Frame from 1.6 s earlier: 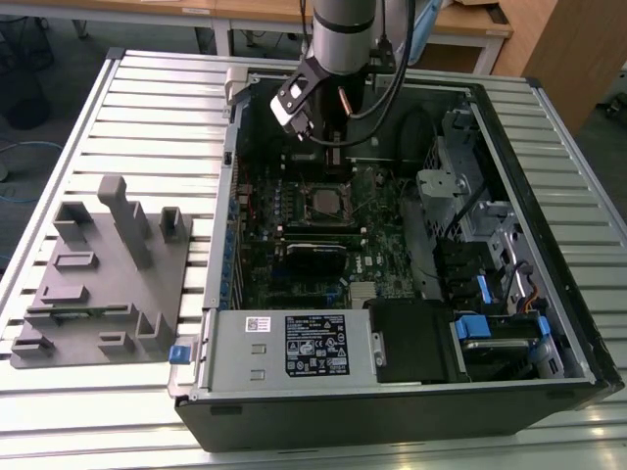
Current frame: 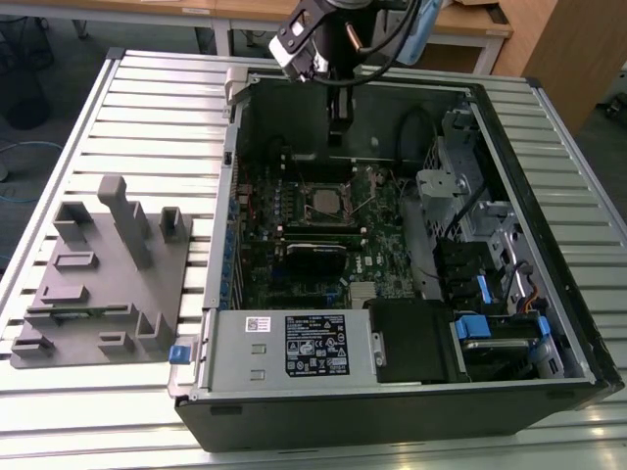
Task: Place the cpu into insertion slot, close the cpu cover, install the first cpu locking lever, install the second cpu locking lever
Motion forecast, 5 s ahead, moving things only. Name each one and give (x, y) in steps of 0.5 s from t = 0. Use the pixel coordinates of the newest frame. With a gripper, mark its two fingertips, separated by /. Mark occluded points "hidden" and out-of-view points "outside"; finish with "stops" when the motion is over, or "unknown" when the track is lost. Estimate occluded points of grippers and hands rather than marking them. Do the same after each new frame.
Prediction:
gripper: (319, 155)/(319, 155) (321, 144)/(321, 144) (322, 132)/(322, 132) (323, 119)/(323, 119) (323, 121)/(323, 121) (323, 125)/(323, 125) (322, 131)/(322, 130) (321, 136)/(321, 136) (321, 136)/(321, 136) (321, 142)/(321, 142) (320, 148)/(320, 148)

